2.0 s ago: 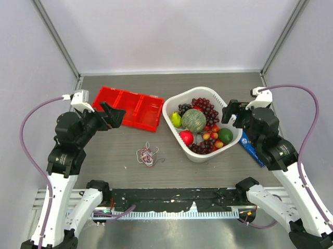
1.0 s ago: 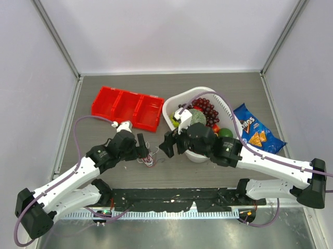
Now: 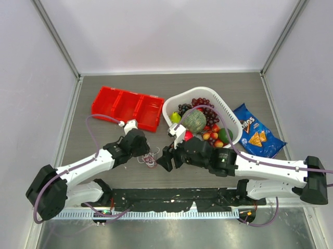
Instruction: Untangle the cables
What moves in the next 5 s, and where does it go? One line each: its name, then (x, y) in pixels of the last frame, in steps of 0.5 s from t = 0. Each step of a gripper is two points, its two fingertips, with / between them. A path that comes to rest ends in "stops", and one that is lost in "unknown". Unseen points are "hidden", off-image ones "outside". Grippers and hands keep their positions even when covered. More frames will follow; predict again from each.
red cable: (149, 158) (148, 155) (147, 151) (150, 149) (150, 146) (137, 138) (136, 134) (132, 132) (132, 127) (132, 109) (118, 102)
white cable: (148, 157) (147, 153) (146, 151) (148, 148) (150, 147) (142, 156) (143, 149) (135, 147) (141, 162) (159, 175) (162, 171)
thin dark cable: (153, 159) (150, 156) (149, 153) (151, 150) (151, 150) (134, 159) (138, 151) (131, 149) (138, 162) (150, 163) (150, 162)
robot's left gripper: (142, 149)/(148, 147) (144, 144)/(145, 144) (146, 140)/(146, 140) (150, 140)/(151, 140) (154, 136)/(154, 136) (133, 107)/(133, 107) (130, 101)/(130, 101) (128, 102)/(128, 102) (128, 101)/(128, 101) (112, 68)/(112, 68) (86, 53)/(86, 53)
robot's right gripper: (157, 161)/(166, 152) (153, 165)/(163, 156) (148, 156)/(160, 149) (149, 147)/(161, 143) (151, 148)/(161, 144) (154, 157)/(163, 154) (154, 158)/(166, 152) (140, 152)/(150, 141) (129, 146)/(135, 140) (150, 159)/(157, 154) (152, 161)/(163, 153)

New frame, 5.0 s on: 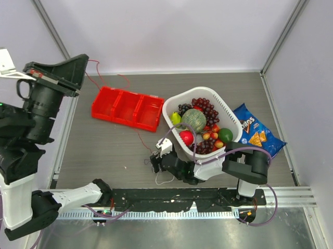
red cable: (119, 102) (98, 90) (120, 97) (110, 93) (90, 85) (95, 84) (78, 82) (108, 104) (112, 128) (106, 126) (120, 126)
white cable: (162, 171) (156, 161) (152, 162) (151, 163) (146, 163) (151, 163) stops
thin dark cable: (150, 162) (153, 159) (145, 162) (145, 162) (143, 162) (146, 167) (147, 168) (151, 168) stops
robot's left gripper: (88, 54)/(88, 54) (52, 40)/(52, 40) (98, 51)/(99, 50) (78, 45)/(79, 45) (45, 30)/(45, 30) (59, 26)/(60, 26) (35, 32)/(36, 32) (95, 62)/(95, 62) (93, 82)/(93, 82) (99, 85)/(100, 84) (100, 85)/(100, 85)
robot's right gripper: (151, 161)/(163, 153) (153, 161)/(165, 153) (137, 157)/(149, 145) (125, 141)/(137, 131) (147, 148)/(150, 146) (152, 154)/(161, 149) (149, 158)/(159, 151) (132, 150)/(142, 139) (119, 132)/(128, 121) (109, 138)/(115, 127) (111, 134)/(111, 133)

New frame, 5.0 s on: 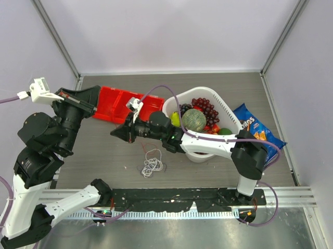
red cable: (121, 126) (136, 143) (161, 152) (176, 149) (165, 152) (166, 157) (160, 148) (157, 151) (157, 148) (155, 149) (147, 154)
robot's left gripper: (100, 86)/(100, 85) (111, 107)/(111, 107) (131, 137)/(141, 137) (123, 134)/(136, 137) (152, 125)/(161, 141) (156, 126)/(163, 146) (161, 134)/(164, 149) (158, 132)/(162, 151) (158, 127)/(160, 135) (154, 131)/(154, 131) (145, 122)/(146, 122)
robot's right gripper: (111, 134)/(111, 133) (128, 140)/(128, 139) (140, 129)/(140, 129) (155, 133)/(155, 133) (149, 131)/(149, 131) (143, 135)/(143, 135) (139, 143)/(139, 143) (138, 138)/(138, 138) (134, 132)/(134, 132) (137, 134)/(144, 128) (159, 141)/(170, 133)

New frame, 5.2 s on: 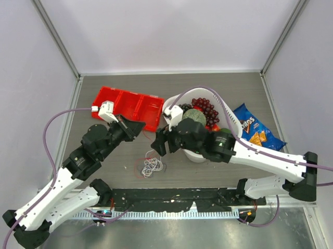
red cable: (144, 156) (144, 147) (144, 151) (142, 150) (144, 149) (142, 151) (136, 149) (139, 143) (152, 139) (165, 143) (161, 154)
robot's left gripper: (144, 123)/(144, 122) (138, 124)/(138, 124) (135, 124)/(136, 124) (130, 126)/(130, 126) (134, 125)/(135, 125) (136, 125)/(137, 125) (130, 125)/(130, 124) (136, 131)/(137, 131) (135, 140)/(143, 135) (122, 115)/(133, 121) (156, 134)/(166, 144)
robot's right gripper: (152, 145)/(164, 136) (142, 140)/(154, 131) (145, 135)/(145, 135) (141, 141)/(149, 133) (146, 134)/(154, 122) (137, 139)/(143, 131) (140, 131)/(141, 129) (147, 128)/(147, 128) (163, 111)/(163, 111) (166, 130)/(166, 130) (164, 139)/(164, 139)

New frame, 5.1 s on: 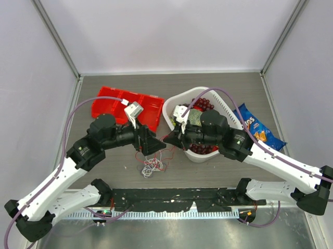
red cable: (160, 156) (157, 167) (152, 167) (153, 160) (150, 134) (146, 109) (146, 101) (149, 106) (149, 109) stops
robot's left gripper: (156, 135)/(166, 145) (166, 147)/(169, 158) (169, 148)/(166, 156) (166, 150)/(166, 151) (151, 120)/(151, 120) (146, 98)/(146, 98) (151, 89)/(152, 89) (150, 104)/(151, 104) (149, 108)/(150, 108) (146, 114)/(153, 113) (142, 110)/(152, 108)
robot's right gripper: (164, 140)/(164, 139) (159, 149)/(159, 148) (152, 146)/(152, 146) (153, 141)/(154, 135) (174, 141)/(183, 132) (194, 142)/(204, 134) (199, 139)/(210, 132) (193, 143)/(203, 134) (196, 142)/(205, 136) (195, 143)/(205, 137) (191, 144)/(200, 138)

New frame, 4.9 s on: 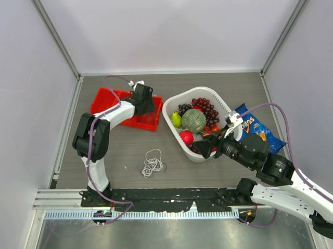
white cable: (152, 164) (152, 164) (152, 164) (152, 164) (152, 165) (150, 158) (143, 150) (133, 146) (143, 145) (136, 136) (129, 110)
thin dark cable: (151, 168) (151, 168) (151, 168) (151, 168) (151, 168) (150, 163) (143, 155) (133, 150) (140, 148) (136, 141) (147, 144)
robot's left gripper: (145, 111)/(153, 109) (134, 117)/(148, 112) (123, 140)/(136, 135) (130, 152)/(140, 147) (144, 153)/(152, 150) (151, 146)/(151, 146) (132, 118)/(133, 118) (133, 117)/(133, 117) (133, 116)/(133, 116) (134, 113)/(134, 113) (112, 88)/(113, 88)
robot's right gripper: (192, 143)/(202, 137) (180, 147)/(190, 142) (157, 156)/(165, 151) (155, 157)/(160, 155) (159, 164)/(160, 163) (161, 164)/(161, 163) (156, 163)/(165, 157) (135, 148)/(146, 138) (136, 139)/(148, 129) (131, 133)/(134, 130) (148, 153)/(152, 151)

